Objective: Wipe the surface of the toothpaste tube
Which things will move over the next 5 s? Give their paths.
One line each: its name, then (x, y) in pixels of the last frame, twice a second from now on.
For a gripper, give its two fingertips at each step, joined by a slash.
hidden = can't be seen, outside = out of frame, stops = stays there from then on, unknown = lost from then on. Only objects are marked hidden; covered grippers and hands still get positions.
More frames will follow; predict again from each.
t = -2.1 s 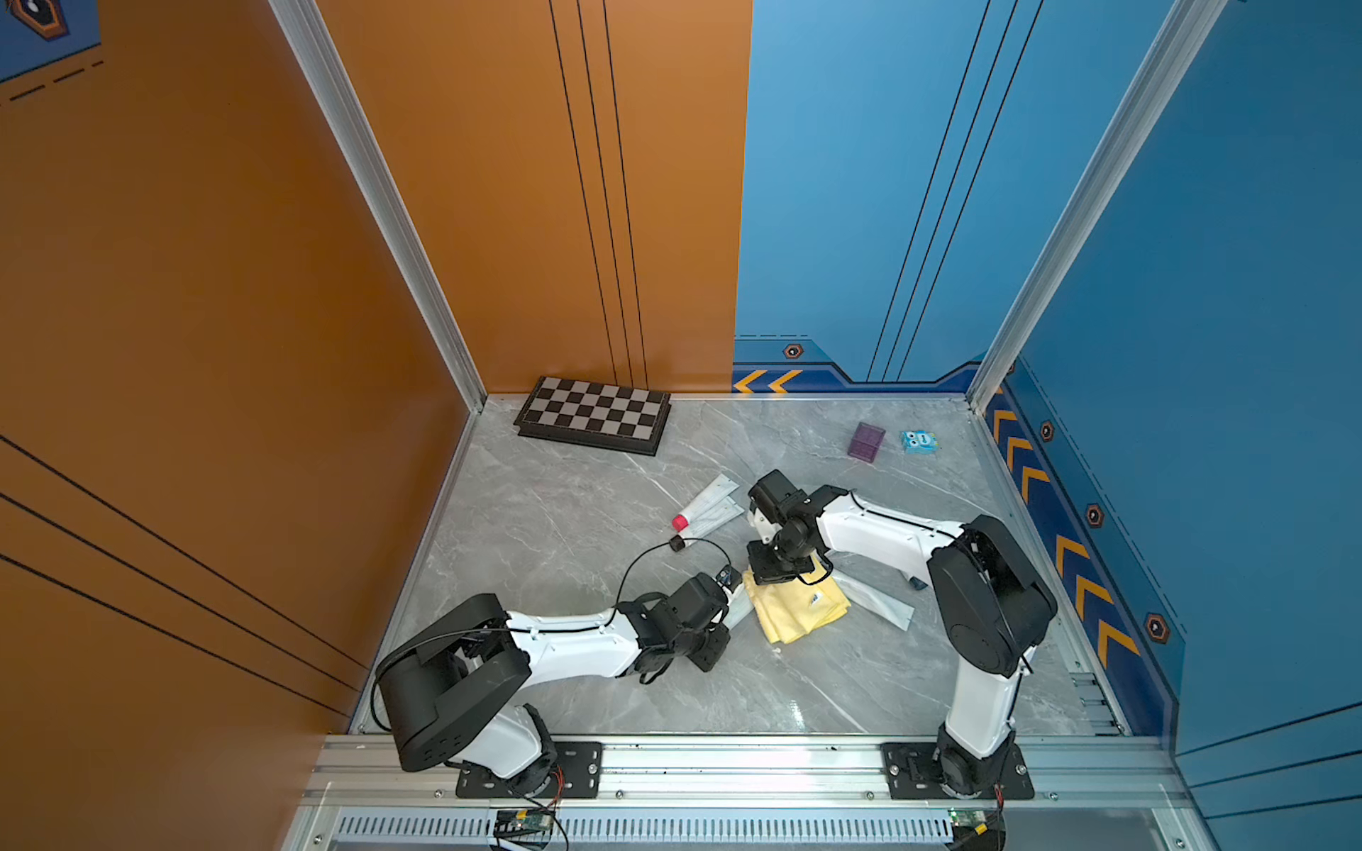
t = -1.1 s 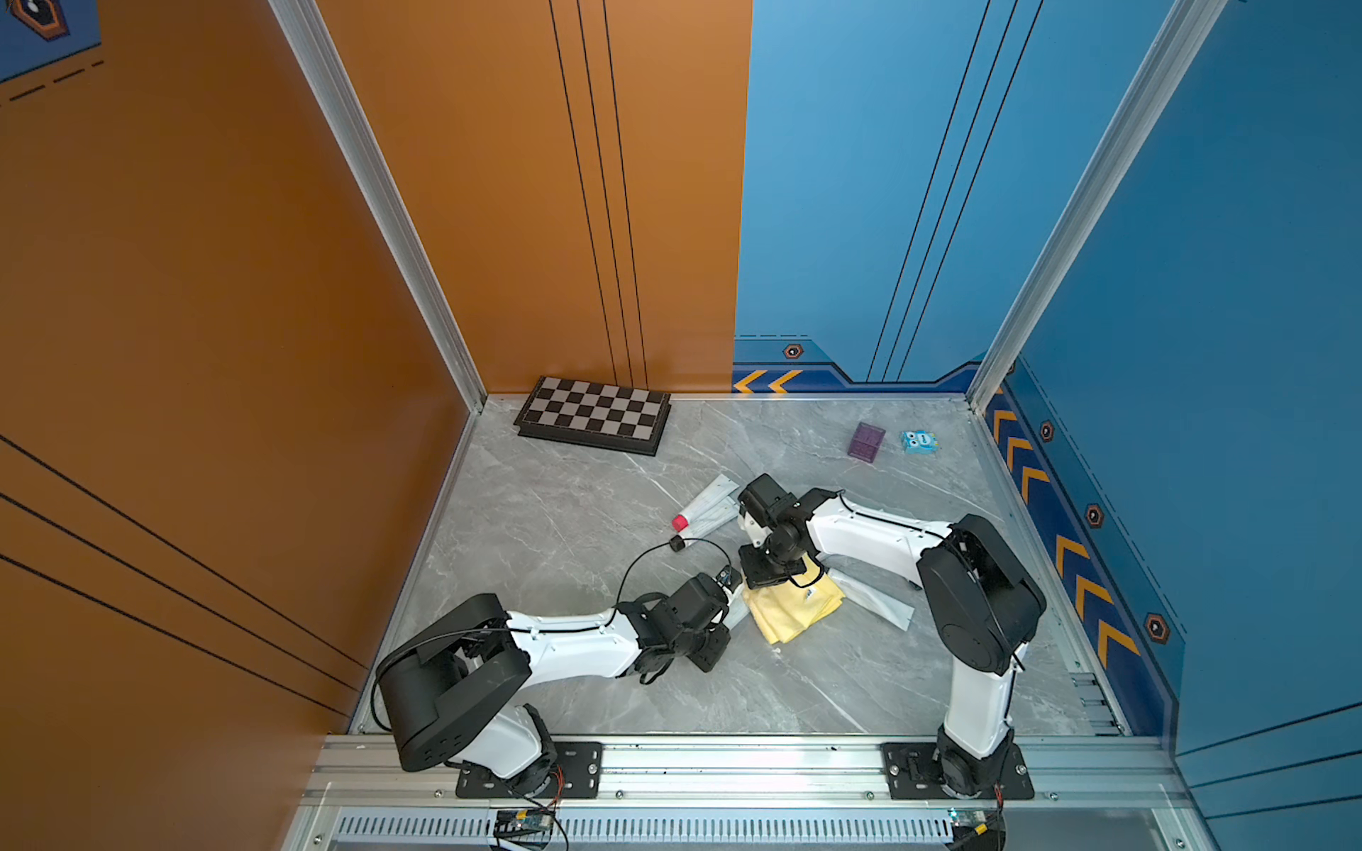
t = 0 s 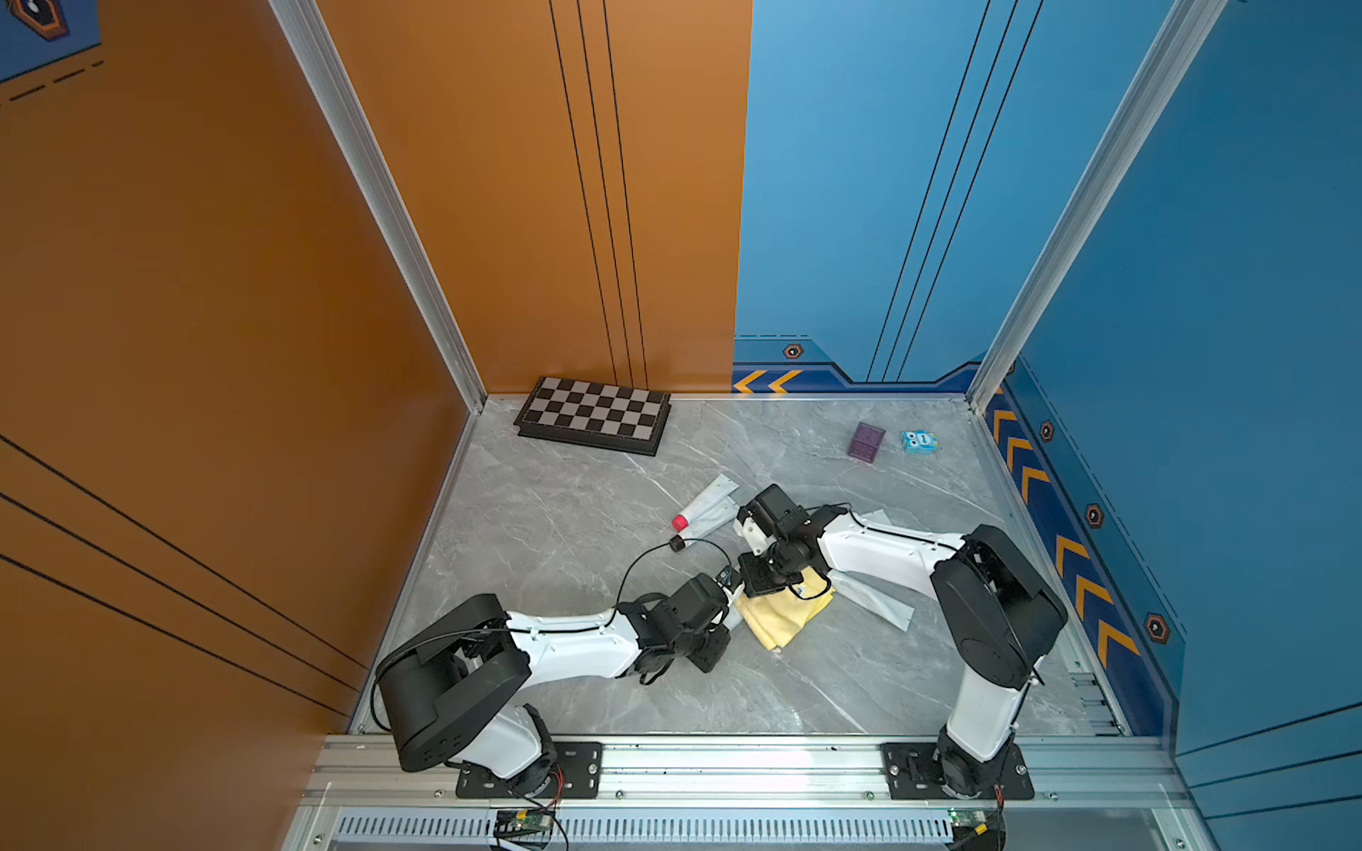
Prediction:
yellow cloth: (783, 608) (798, 605) (799, 611) (800, 613) (807, 605) (801, 608) (803, 604) (811, 600) (821, 563) (831, 541) (836, 558)
white tube with teal cap: (747, 598) (747, 598) (747, 598) (747, 598) (747, 598) (747, 598) (747, 598) (747, 598) (750, 596) (759, 582) (780, 554)
robot's left gripper: (714, 626)/(726, 636) (715, 626)/(726, 636) (715, 627)/(726, 637) (715, 627)/(727, 637) (715, 627)/(727, 637) (716, 626)/(727, 636) (715, 625)/(727, 635) (715, 625)/(727, 635) (717, 624)/(728, 634) (727, 606)/(738, 615) (766, 562)/(779, 572)
robot's right gripper: (744, 591)/(745, 590) (766, 581)/(767, 581) (755, 599)/(756, 598) (761, 593)/(762, 592) (773, 582)/(775, 582) (759, 589)/(760, 589) (756, 590)/(758, 590) (778, 573)/(779, 573) (813, 511)/(814, 511) (835, 507)/(836, 507) (837, 532)/(839, 532)

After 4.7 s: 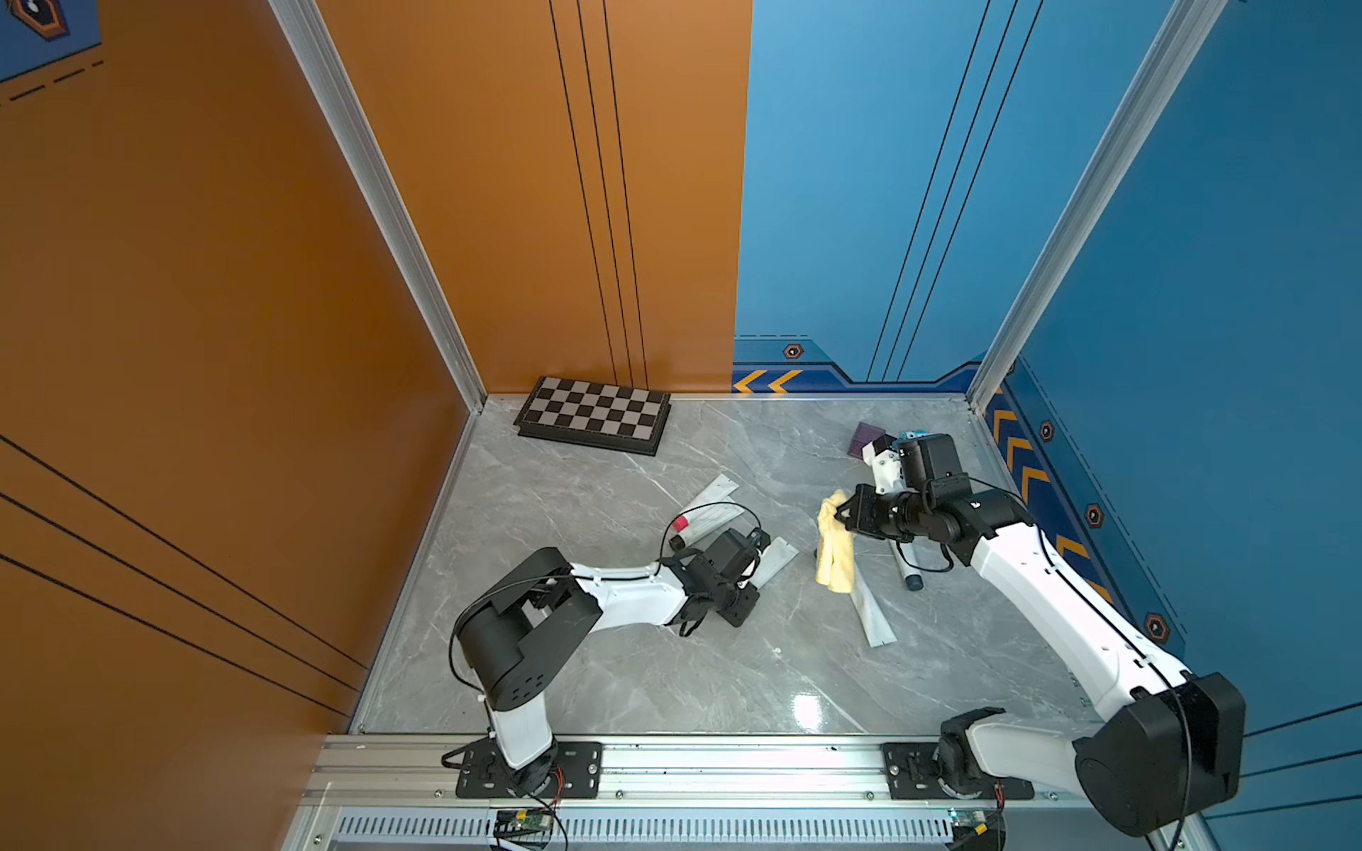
yellow cloth: (834, 543) (836, 568) (832, 574) (832, 580) (828, 586) (823, 592) (820, 600) (824, 619) (810, 592) (812, 595) (805, 617)
white tube with teal cap: (766, 568) (790, 545) (790, 547) (790, 547) (790, 547) (790, 547) (790, 547) (790, 547) (787, 534) stops
white tube with black cap: (709, 521) (709, 521) (709, 521) (709, 521) (712, 530) (716, 541) (718, 558) (709, 613) (709, 610) (717, 623) (724, 634)
robot's left gripper: (740, 588)/(751, 597) (761, 556)/(784, 572) (709, 512)/(738, 525) (689, 521)/(715, 530) (688, 524)/(712, 534) (688, 532)/(705, 539) (703, 580)/(714, 587) (684, 630)/(699, 640) (678, 614)/(704, 631) (715, 615)/(728, 625) (707, 627)/(731, 650)
robot's right gripper: (837, 513)/(838, 513) (833, 540)/(835, 541) (829, 545)/(831, 546) (831, 551)/(832, 551) (820, 559)/(821, 559) (815, 565)/(817, 565) (810, 570)/(812, 570) (803, 592)/(804, 592) (791, 561)/(792, 561) (798, 557)/(800, 557) (780, 582)/(782, 582)

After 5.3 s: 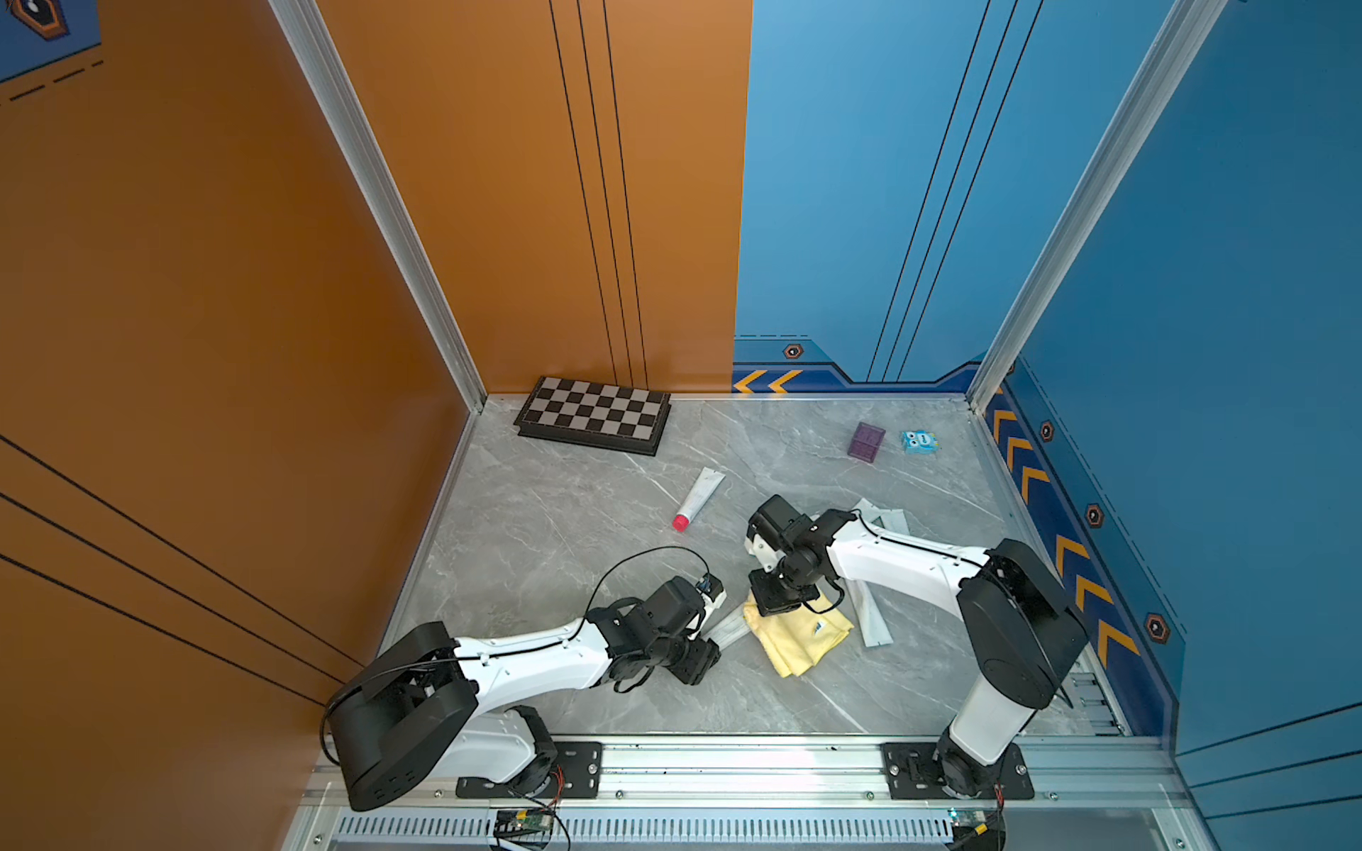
robot's right gripper: (761, 609)/(763, 608) (750, 608)/(751, 608) (740, 601)/(742, 601) (743, 604)/(744, 603) (751, 598)/(753, 598) (733, 612)/(734, 611) (746, 600)/(748, 600) (741, 608)/(743, 608) (745, 611)/(747, 610) stops

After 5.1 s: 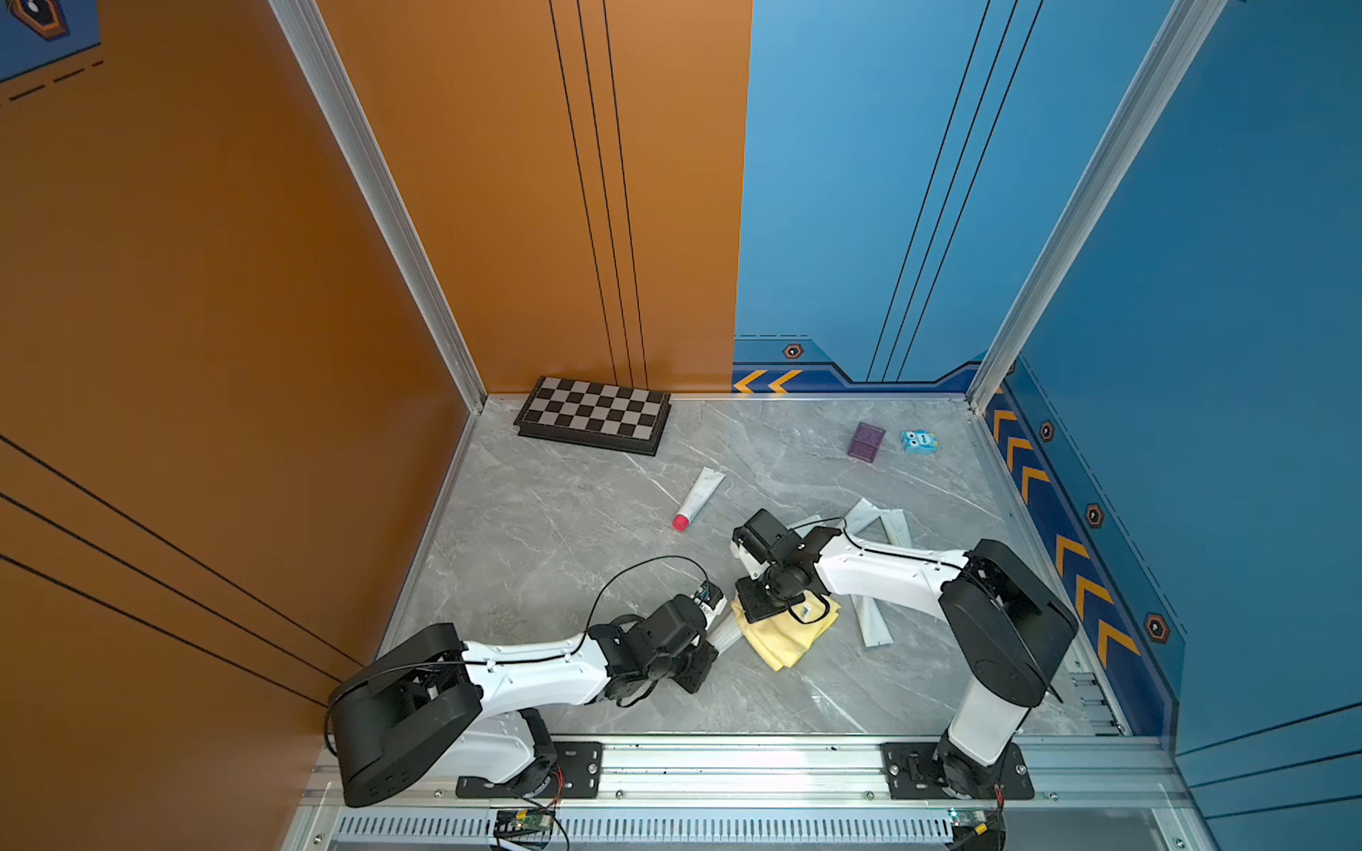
yellow cloth: (785, 630) (830, 623) (805, 619) (793, 631) (800, 628) (781, 632) (783, 628) (790, 628) (781, 632) (821, 636) (821, 638)
robot's right gripper: (752, 613)/(754, 613) (794, 600)/(795, 600) (771, 592)/(773, 592) (754, 616)/(756, 616) (761, 612)/(762, 611) (741, 620)/(742, 620) (749, 613)/(751, 613) (752, 613)/(753, 612) (751, 619)/(752, 618) (784, 610)/(786, 609) (788, 608)/(790, 608)

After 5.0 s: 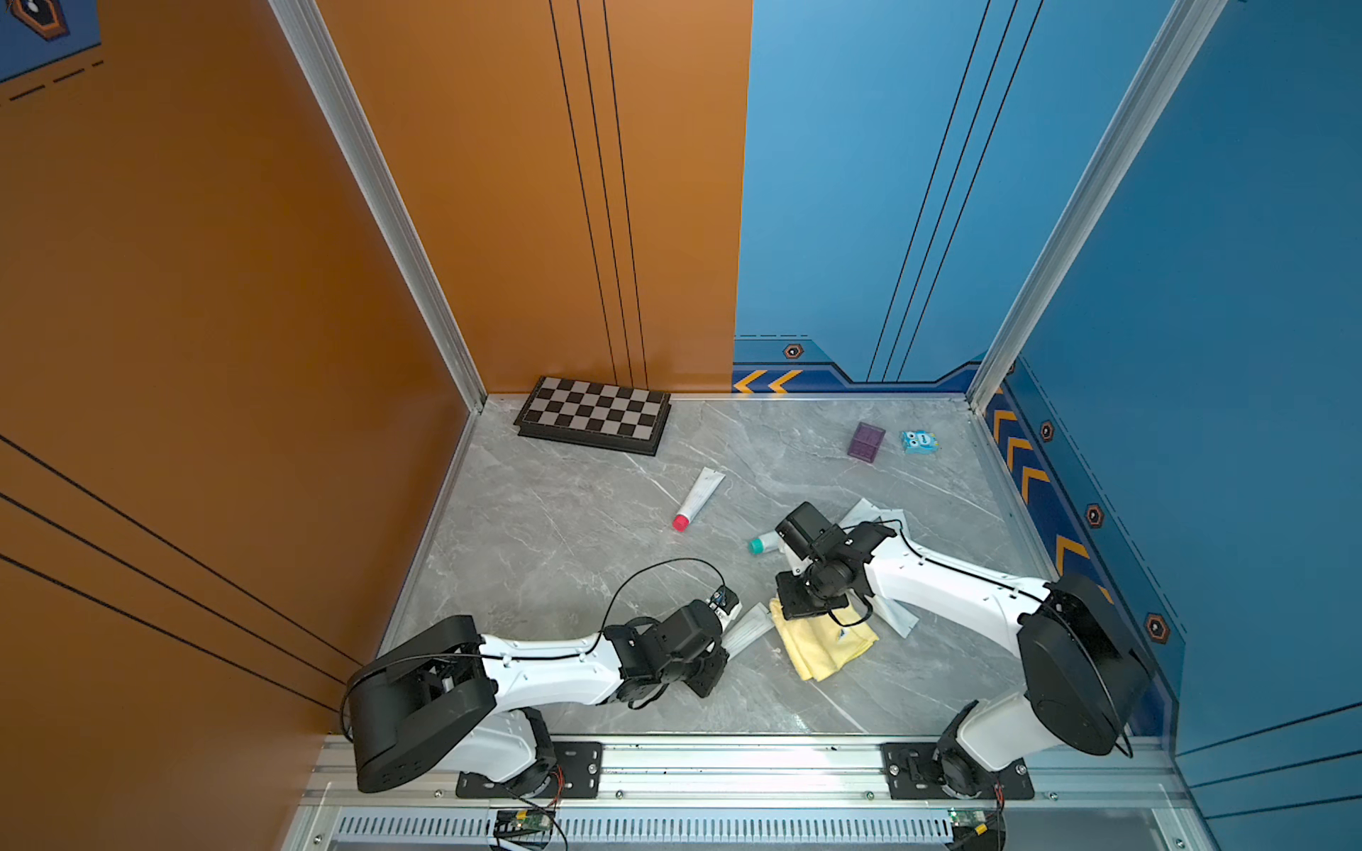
yellow cloth: (821, 638) (807, 637) (792, 636) (802, 629) (796, 631) (791, 631) (798, 627) (791, 629) (796, 630) (828, 618) (851, 542)
robot's right gripper: (788, 608)/(790, 608) (761, 629)/(762, 628) (751, 615)/(753, 615) (769, 603)/(770, 602) (763, 605)/(764, 604) (755, 615)/(756, 615) (766, 604)/(767, 603) (759, 601)/(760, 601) (756, 616)/(758, 616) (781, 603)/(782, 602) (853, 498)/(854, 498)

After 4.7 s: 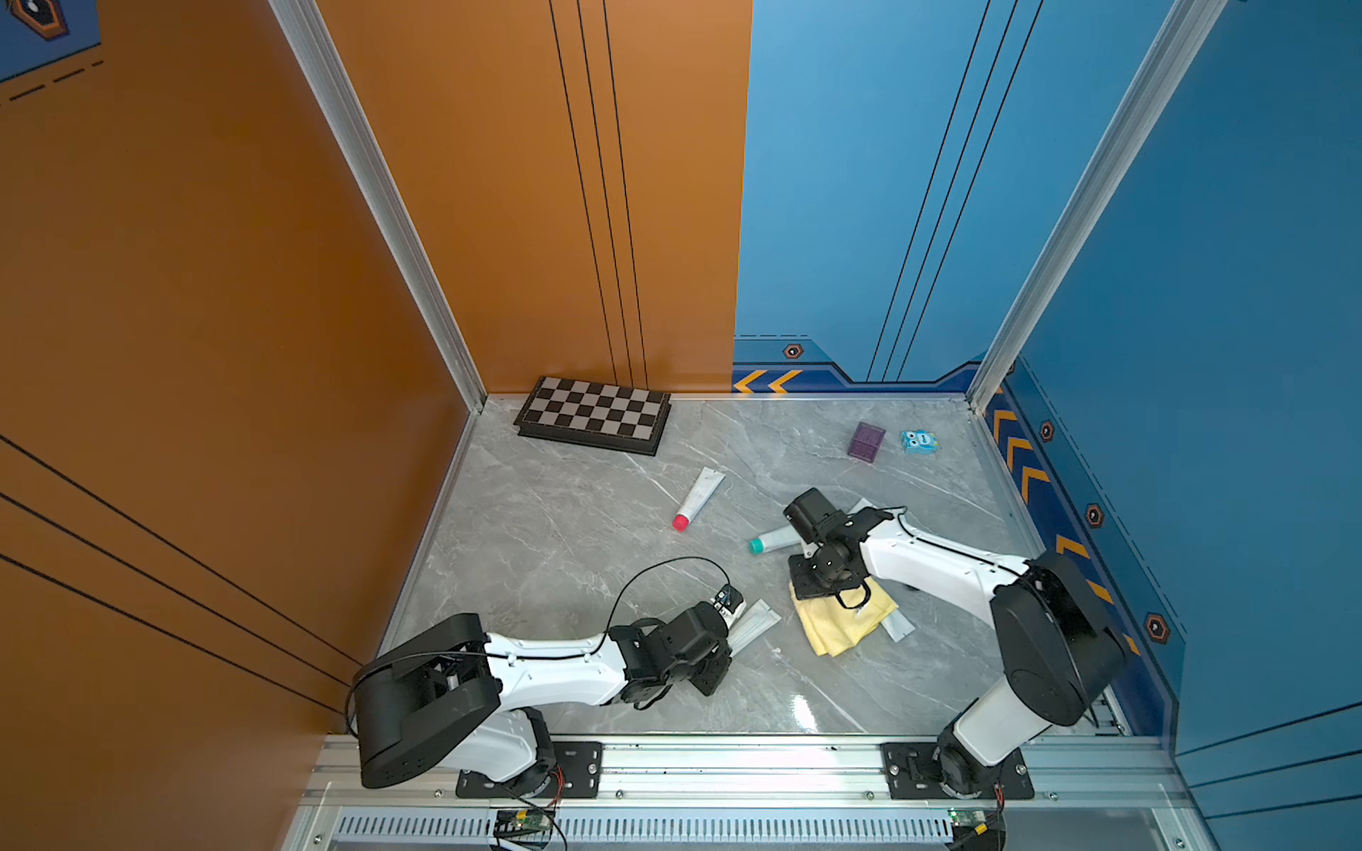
yellow cloth: (843, 613) (853, 524) (856, 543) (860, 555) (853, 571) (844, 582) (837, 585) (818, 594) (797, 631) (789, 656) (801, 626)
white tube with black cap: (745, 632) (758, 613) (785, 584) (794, 581) (794, 581) (794, 581) (794, 581) (794, 581) (794, 581) hidden hidden
white tube with red cap: (698, 498) (698, 498) (698, 498) (698, 498) (698, 498) (698, 498) (697, 499) (701, 521) (709, 572) (704, 603) (717, 622)
robot's left gripper: (719, 645)/(729, 653) (727, 623)/(737, 630) (773, 586)/(784, 596) (738, 520)/(770, 538) (679, 500)/(711, 508) (679, 493)/(711, 501) (683, 503)/(702, 509) (696, 525)/(706, 529) (693, 580)/(704, 586) (680, 624)/(694, 631) (700, 642)/(714, 653)
robot's right gripper: (808, 587)/(809, 586) (861, 494)/(863, 494) (863, 514)/(864, 515) (865, 519)/(867, 519) (851, 543)/(853, 543) (843, 552)/(845, 552) (830, 560)/(832, 560) (813, 557)/(814, 557) (779, 609)/(781, 608) (756, 637)/(757, 636) (781, 595)/(782, 595)

